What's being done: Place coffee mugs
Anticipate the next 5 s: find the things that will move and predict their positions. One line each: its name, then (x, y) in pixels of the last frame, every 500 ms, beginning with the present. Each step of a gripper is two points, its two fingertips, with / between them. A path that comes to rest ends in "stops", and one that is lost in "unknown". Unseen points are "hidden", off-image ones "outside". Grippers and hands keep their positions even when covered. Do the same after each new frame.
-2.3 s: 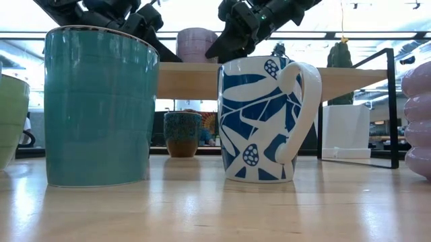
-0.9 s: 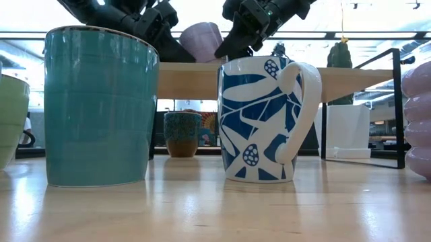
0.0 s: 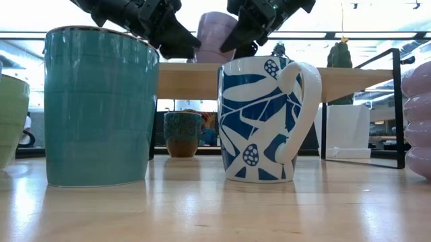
lilac ribbed mug: (215, 38) (229, 35) (248, 32) (273, 35) (293, 45) (299, 50) (298, 54) (297, 56) stops
robot's left gripper: (203, 59)/(201, 49) (211, 51)/(211, 40) (235, 50)/(237, 40) (258, 52)/(261, 42) (276, 65)/(283, 57) (279, 65)/(286, 56) (279, 74)/(286, 67) (274, 81)/(282, 75) (268, 79)/(275, 73) (246, 61)/(250, 54) (205, 38)/(205, 27)
robot's right gripper: (220, 48)/(219, 62) (227, 41)/(226, 55) (253, 39)/(249, 54) (279, 42)/(274, 57) (302, 57)/(298, 69) (308, 65)/(305, 75) (310, 68)/(308, 79) (313, 69)/(311, 81) (322, 65)/(321, 78) (329, 35)/(327, 48) (311, 3)/(311, 18)

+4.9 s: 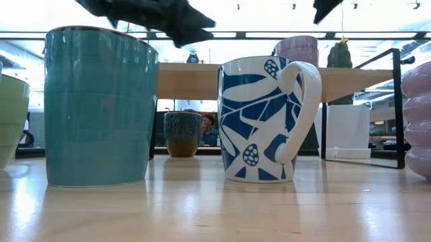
lilac ribbed mug: (297, 57) (297, 57) (297, 57) (297, 57) (297, 57) (297, 57) (294, 57) (291, 58) (291, 56) (293, 53) (308, 54)
robot's left gripper: (215, 41)/(216, 30) (184, 49)/(184, 39) (166, 60)/(166, 52) (165, 61)/(166, 52) (165, 62)/(165, 52) stops
robot's right gripper: (315, 9)/(316, 24) outside/(282, 2) (258, 13)/(261, 22) (270, 36)/(276, 45) (280, 35)/(287, 43) (289, 39)/(293, 45) (290, 46)/(290, 49) (292, 47)/(292, 47) (296, 41)/(295, 42) (296, 39)/(296, 40) (315, 41)/(315, 42)

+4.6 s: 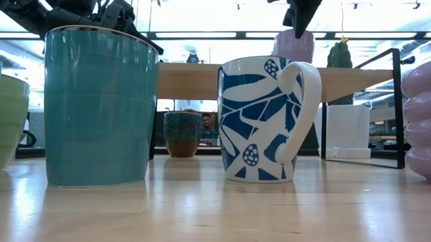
lilac ribbed mug: (293, 52) (311, 54) (310, 58) stops
robot's left gripper: (164, 66)/(164, 56) (164, 65)/(165, 55) (164, 65)/(165, 55) (164, 65)/(165, 55) (164, 65)/(165, 55) (164, 65)/(165, 55) (165, 63)/(165, 52) (163, 55)/(166, 45) (171, 69)/(175, 63) (170, 83)/(174, 77) (172, 94)/(177, 89)
robot's right gripper: (298, 38)/(298, 39) (316, 42)/(315, 43) (314, 46)/(313, 47) (314, 49)/(314, 50) (317, 50)/(315, 53) (315, 44)/(312, 51) (294, 13)/(292, 23) outside outside outside outside

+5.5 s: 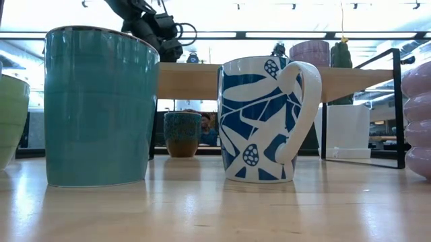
speckled teal and brown mug: (182, 134) (182, 134) (182, 134) (182, 134) (182, 134) (179, 133) (178, 130) (184, 112) (194, 83) (200, 58) (198, 48)
robot's left gripper: (174, 93)/(179, 87) (166, 103)/(174, 96) (165, 107)/(173, 101) (164, 123)/(173, 119) (166, 129)/(174, 125) (169, 127)/(172, 126) (170, 127)/(171, 126) (180, 110)/(181, 109) (190, 83)/(190, 82) (197, 61)/(197, 60) (194, 58)/(195, 57)

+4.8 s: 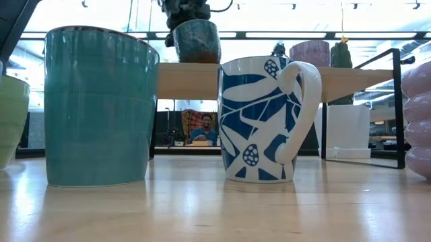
robot's left gripper: (193, 58)/(194, 57) (195, 63)/(195, 62) (196, 62)/(197, 60) (197, 61)/(197, 60) (205, 60)/(206, 56) (211, 42)/(212, 34) (217, 30)/(217, 20) (193, 17)/(192, 7) (175, 13)/(176, 0) (168, 33)/(170, 23) (161, 42)/(163, 32)
robot's right gripper: outside outside outside outside outside outside outside outside outside outside/(201, 3) outside

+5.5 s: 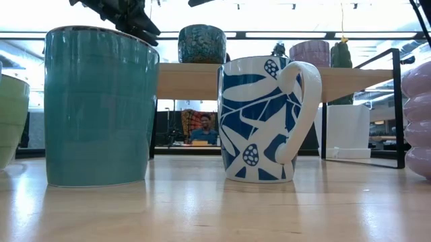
speckled teal and brown mug: (202, 51) (204, 51) (206, 52) (208, 52) (217, 49) (235, 44) (255, 53) (258, 54) (258, 56) stops
robot's right gripper: outside/(191, 4) (198, 26)/(197, 31) (203, 42)/(201, 44) (211, 47)/(209, 48) (221, 49)/(219, 49) (249, 43)/(246, 43) (268, 50)/(265, 52) (272, 49)/(269, 50) (272, 49)/(266, 53) (275, 49)/(266, 54) (274, 44)/(263, 52)

